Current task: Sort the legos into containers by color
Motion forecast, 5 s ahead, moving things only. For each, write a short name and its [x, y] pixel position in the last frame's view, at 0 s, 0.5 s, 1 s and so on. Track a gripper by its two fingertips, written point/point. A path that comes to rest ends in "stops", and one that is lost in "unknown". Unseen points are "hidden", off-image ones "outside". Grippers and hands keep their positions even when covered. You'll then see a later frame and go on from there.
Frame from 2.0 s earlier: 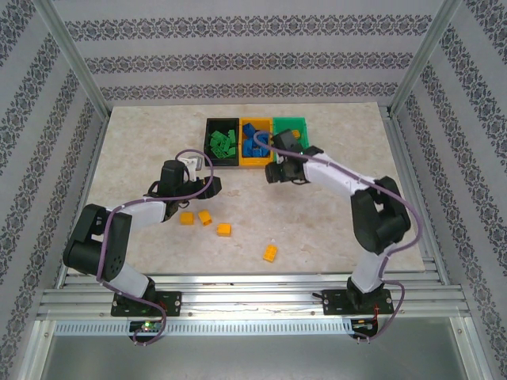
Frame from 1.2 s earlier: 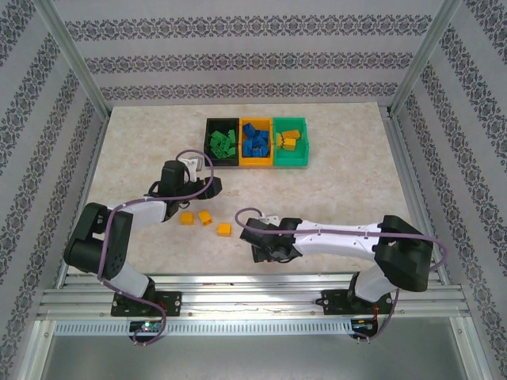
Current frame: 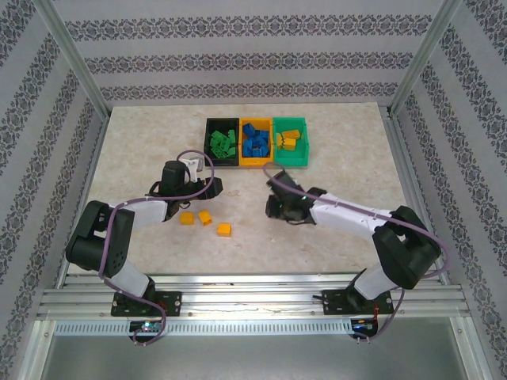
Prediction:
yellow square lego brick: [224, 230] [224, 230] [224, 230] [224, 230] [226, 231] hidden hidden hidden [295, 150] stops
robot's left gripper: [208, 184]/[221, 183] [207, 183]/[220, 182] [203, 181]/[217, 180] [187, 186]/[198, 180] [186, 183]/[197, 177] [186, 180]/[197, 174] [187, 180]/[198, 175] [187, 180]/[198, 175] [187, 181]/[198, 175] [184, 181]/[195, 175] [182, 182]/[193, 175]
robot's right gripper: [271, 209]/[276, 210] [284, 138]/[291, 140] [266, 157]/[279, 157] [223, 222]/[235, 213] [217, 233]/[227, 222] [220, 236]/[225, 230] [263, 173]/[269, 171] [268, 142]/[282, 141] [210, 202]/[221, 191] [196, 220]/[209, 210] [195, 217]/[207, 207]

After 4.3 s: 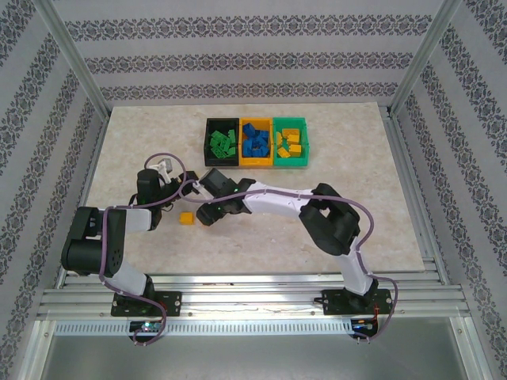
yellow lego brick: [204, 217] [204, 217] hidden hidden hidden hidden hidden [295, 146] stops
robot's left gripper: [186, 181]/[197, 175] [182, 181]/[193, 175] [182, 183]/[193, 177] [183, 183]/[193, 177] [182, 182]/[193, 176] [176, 182]/[187, 175] [176, 182]/[187, 175] [172, 183]/[184, 175] [158, 195]/[167, 182] [155, 195]/[164, 182] [158, 192]/[166, 178]
robot's right gripper: [203, 216]/[215, 206] [194, 217]/[207, 207] [196, 218]/[209, 208] [205, 220]/[213, 214] [232, 210]/[239, 206] [271, 165]/[278, 165] [281, 133]/[299, 134] [233, 181]/[249, 174] [185, 223]/[198, 212] [181, 222]/[195, 211] [206, 213]/[213, 208]

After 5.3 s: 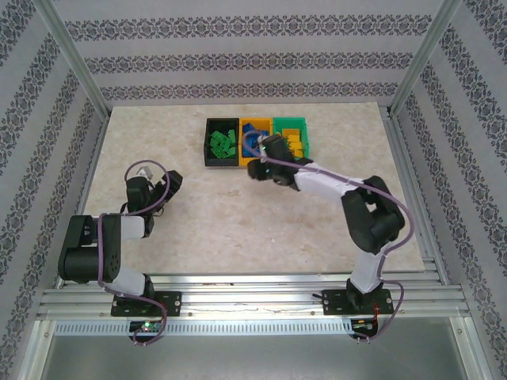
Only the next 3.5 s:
robot's left gripper: [167, 187]/[178, 175] [178, 183]/[193, 175] [173, 182]/[190, 174] [155, 183]/[178, 173] [133, 186]/[158, 174] [124, 185]/[151, 173] [128, 189]/[156, 181] [140, 179]/[167, 175]
robot's right gripper: [250, 169]/[258, 168] [280, 134]/[294, 136] [280, 151]/[297, 150] [333, 167]/[360, 169] [344, 173]/[373, 179] [335, 169]/[363, 171] [327, 175]/[354, 175] [326, 174]/[354, 174]

